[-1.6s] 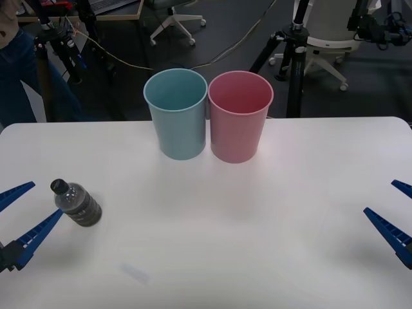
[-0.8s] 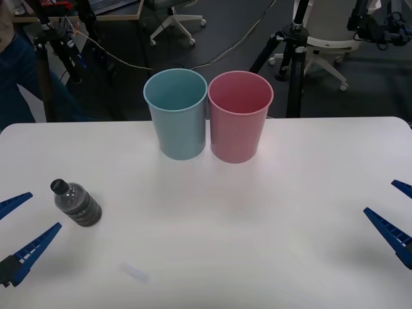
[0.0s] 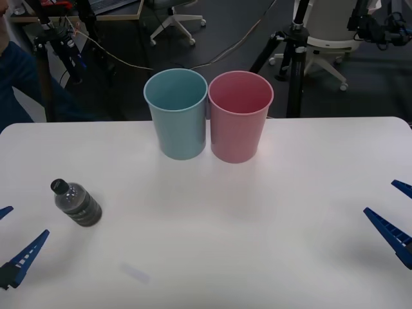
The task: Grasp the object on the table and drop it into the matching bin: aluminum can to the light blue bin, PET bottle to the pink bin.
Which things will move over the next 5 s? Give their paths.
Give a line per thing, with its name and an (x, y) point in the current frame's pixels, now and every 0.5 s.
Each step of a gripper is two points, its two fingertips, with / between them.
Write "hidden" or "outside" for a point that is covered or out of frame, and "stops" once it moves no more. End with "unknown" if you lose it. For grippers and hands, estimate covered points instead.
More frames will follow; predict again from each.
clear PET bottle with black cap: (78, 203) (78, 203) (78, 203) (78, 203) (78, 203) (77, 204) (73, 204) (69, 205) (76, 195) (90, 180) (106, 154)
robot's left gripper: (44, 232)/(10, 210) (69, 229)/(37, 207) (76, 226)/(45, 206) (91, 216)/(62, 195) (97, 206)/(67, 186) (99, 201)/(70, 181) (88, 193)/(79, 187) (82, 192)/(74, 188) (90, 190)/(82, 185) (109, 177)/(101, 170) (123, 155)/(115, 145)

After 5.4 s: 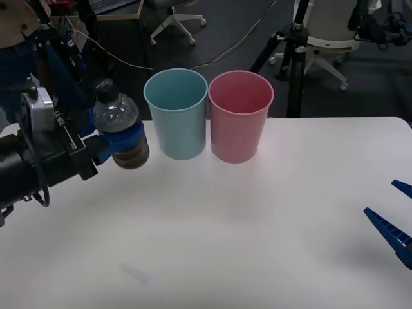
clear PET bottle with black cap: (122, 127) (156, 93) (189, 62) (212, 40) (233, 39) (246, 44) (245, 64) (241, 87) (237, 111) (236, 117) (235, 124)
robot's left gripper: (140, 121)/(132, 112) (171, 90)/(164, 81) (207, 56)/(200, 49) (232, 33)/(224, 27) (253, 30)/(244, 25) (267, 37)/(259, 31) (268, 41)/(260, 35) (273, 43)/(256, 31) (281, 48)/(249, 25) (282, 48)/(250, 24) (272, 53)/(244, 25)

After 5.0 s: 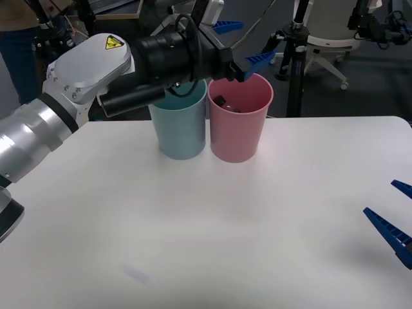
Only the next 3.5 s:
robot's left gripper: (272, 53)/(244, 25) (242, 61)/(215, 31) (202, 73)/(176, 41) (161, 88)/(137, 54) (120, 114)/(96, 79) (100, 140)/(75, 106) (89, 171)/(60, 141) (79, 199)/(49, 172)

